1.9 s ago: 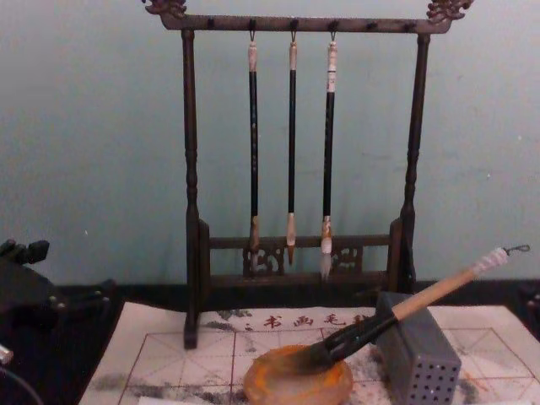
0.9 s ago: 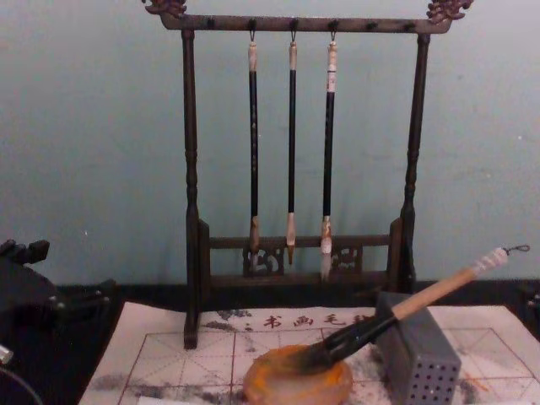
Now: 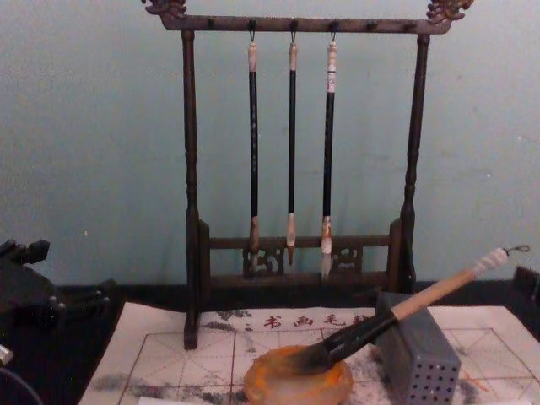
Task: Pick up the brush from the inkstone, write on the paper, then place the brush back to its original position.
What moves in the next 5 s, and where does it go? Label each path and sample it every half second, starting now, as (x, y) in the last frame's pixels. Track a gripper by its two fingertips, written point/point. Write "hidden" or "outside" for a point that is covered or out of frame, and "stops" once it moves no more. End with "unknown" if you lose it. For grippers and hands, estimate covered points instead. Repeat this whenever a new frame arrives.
large calligraphy brush with wooden handle: (383, 320) (383, 320) (383, 320) (383, 320) (383, 320) (383, 320) (383, 320) (383, 320) (383, 319) (383, 315) (386, 302)
robot's right gripper: (515, 278)/outside (474, 260)/(508, 296) (453, 251)/(477, 294) (430, 255)/(454, 296) (427, 247)/(451, 289) (427, 247)/(451, 289) (427, 248)/(451, 288) (431, 256)/(445, 280) (438, 266)/(443, 274) (438, 266)/(443, 274) (440, 246)/(444, 254)

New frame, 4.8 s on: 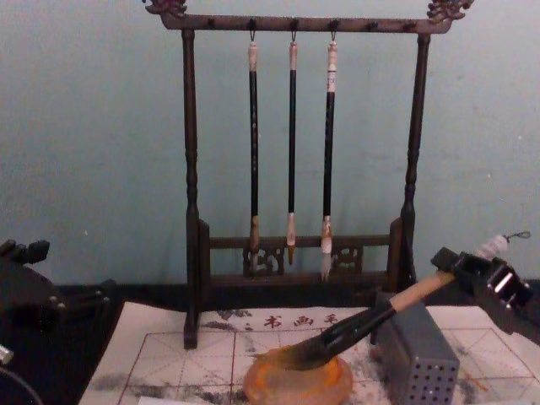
large calligraphy brush with wooden handle: (383, 312) (391, 286) (425, 286) (474, 312) (516, 341) (533, 371) (535, 392) (537, 398) hidden hidden hidden
robot's right gripper: (438, 258)/(442, 266) (448, 228)/(452, 236) (483, 213)/(485, 220) (522, 227)/(523, 233) outside outside outside outside outside outside outside

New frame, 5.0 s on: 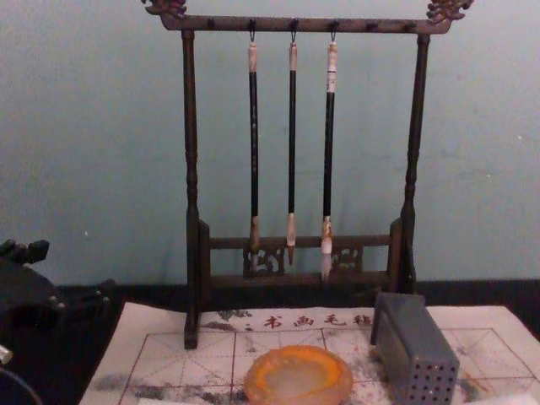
large calligraphy brush with wooden handle: hidden hidden (526, 367) (510, 330) (462, 303) (413, 296) (386, 300) (373, 307) (369, 315) (373, 320) (376, 323)
robot's right gripper: outside outside outside outside (515, 214)/(517, 219) (463, 226)/(466, 231) (435, 229)/(439, 234) (422, 241)/(426, 247) (418, 253)/(422, 259) (423, 262)/(427, 269) (428, 271)/(433, 277)

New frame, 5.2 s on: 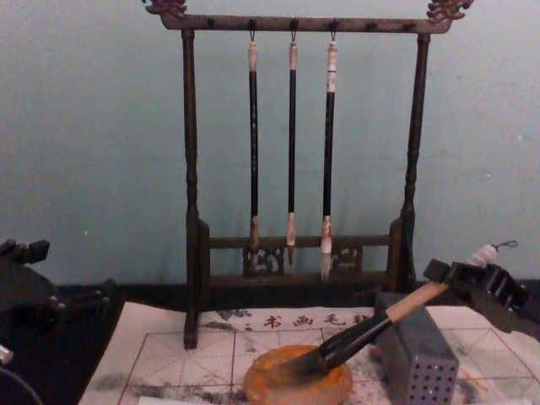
robot's right gripper: (428, 271)/(433, 277) (428, 270)/(432, 276) (419, 262)/(434, 283) (417, 255)/(440, 289) (415, 255)/(439, 287) (421, 271)/(453, 292) (448, 306)/(496, 301) (455, 314)/(512, 300) (455, 309)/(515, 296) stops

